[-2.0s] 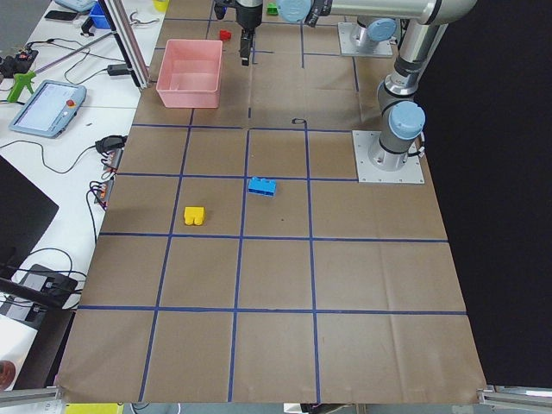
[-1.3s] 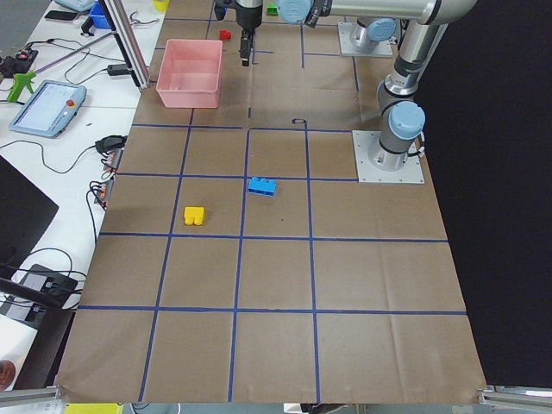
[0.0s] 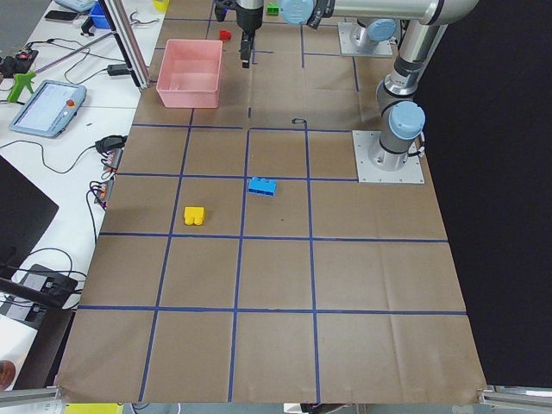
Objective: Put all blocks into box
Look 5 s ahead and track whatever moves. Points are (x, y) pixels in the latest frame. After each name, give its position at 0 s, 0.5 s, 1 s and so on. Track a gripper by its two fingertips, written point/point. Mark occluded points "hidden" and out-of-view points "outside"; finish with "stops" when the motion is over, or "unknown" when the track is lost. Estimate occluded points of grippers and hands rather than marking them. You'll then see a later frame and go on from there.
robot's left gripper: (246, 68)/(250, 51) (242, 98)/(246, 79) (249, 137)/(254, 116) (255, 155)/(257, 132) (249, 170)/(251, 147) (244, 179)/(248, 158) (252, 185)/(256, 165) (254, 187)/(259, 168) (253, 190)/(258, 170) (254, 192)/(259, 173) (257, 192)/(261, 176)
robot's right gripper: outside outside outside outside outside outside outside outside outside (274, 5)/outside (274, 8)/(273, 0)

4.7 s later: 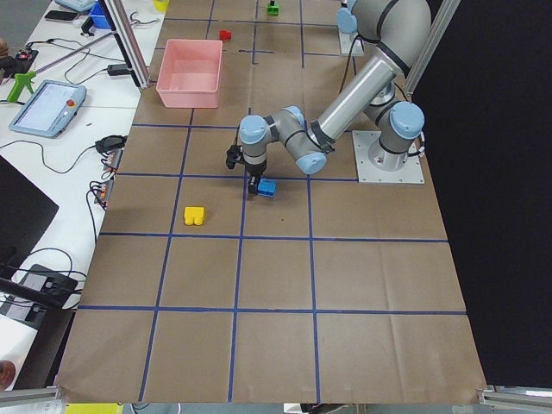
blue block: (262, 186) (264, 186) (259, 180) (242, 165) (220, 135) (196, 98) (182, 72) (185, 72) (188, 74) (187, 83) (186, 89)
robot's left gripper: (255, 192)/(260, 174) (258, 191)/(261, 178) (257, 191)/(260, 178) (237, 178)/(240, 163) (214, 146)/(215, 132) (186, 104)/(188, 91) (175, 74)/(175, 62) (181, 76)/(180, 65) (185, 79)/(185, 68) (177, 71)/(177, 55) (165, 72)/(166, 55)
robot's right gripper: (274, 5)/outside (275, 10)/(273, 2) (276, 10)/(275, 2) (277, 11)/(276, 3) (276, 11)/(275, 4) (276, 10)/(275, 5) (276, 9)/(275, 4) (275, 3)/outside outside outside outside

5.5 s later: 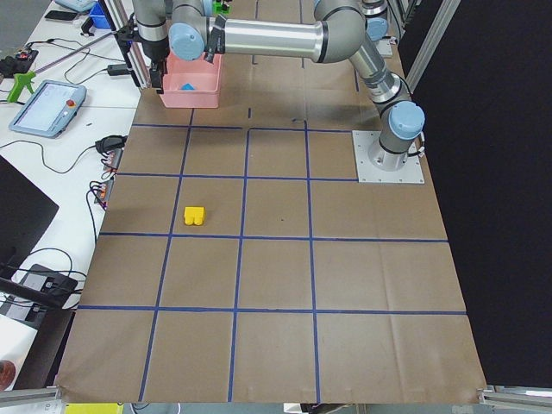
yellow block: (194, 216) (194, 216) (194, 216) (194, 216) (194, 216) (194, 216) (194, 216) (185, 179) (176, 143) (166, 107) (176, 92)
green block: (221, 7) (211, 24) (201, 41) (203, 59) (204, 71) (204, 71) (204, 71) hidden hidden hidden hidden
robot's left gripper: (161, 95)/(165, 76) (160, 153)/(165, 132) (168, 199)/(173, 176) (174, 218)/(179, 195) (186, 226)/(189, 204) (193, 227)/(196, 205) (195, 226)/(197, 209) (191, 222)/(194, 207) (177, 187)/(180, 172) (168, 118)/(170, 104) (184, 73)/(182, 61)
robot's right gripper: (224, 12)/(219, 6) (211, 31)/(205, 26) (202, 28)/(196, 22) (204, 26)/(195, 17) (216, 13)/(209, 2) (228, 11)/outside (233, 25)/(232, 13) (230, 33)/(229, 21) (230, 35)/(230, 24) (229, 38)/(229, 26) (228, 40)/(228, 29)

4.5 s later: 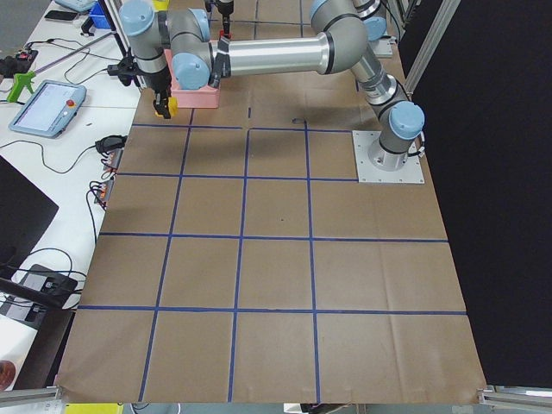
yellow block: (166, 107) (176, 92) (185, 77) (195, 77) stops
red block: (225, 35) hidden hidden hidden hidden hidden (207, 40) (205, 43) (202, 46) (203, 58) (210, 85)
robot's left gripper: (168, 118)/(170, 104) (184, 73)/(182, 61) (191, 77)/(190, 66) (191, 79)/(189, 65) (185, 64)/(181, 46) (192, 69)/(191, 50) (225, 72)/(226, 55) (233, 74)/(235, 57) (235, 70)/(237, 53) (238, 67)/(240, 50) (241, 67)/(245, 50)
robot's right gripper: (229, 38)/(229, 26) (228, 40)/(228, 29) (229, 40)/(229, 35) (227, 32)/(227, 28) (229, 16)/(229, 12) (219, 11)/(219, 6) (209, 45)/(211, 41) (205, 59)/(207, 56) (204, 57)/(208, 49) (202, 49)/(207, 41) (203, 39)/(208, 30)

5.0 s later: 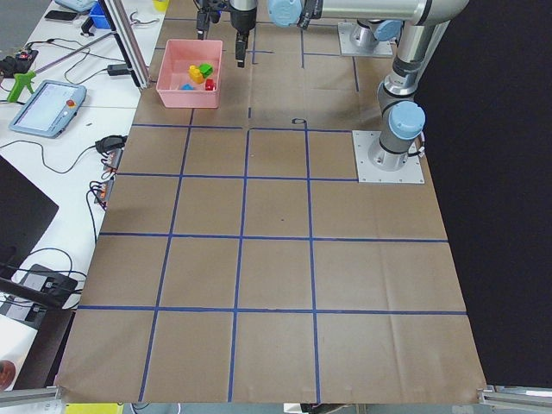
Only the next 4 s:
robot's right gripper: (203, 39)/(208, 30) (222, 10)/(227, 0) outside outside outside outside outside outside outside

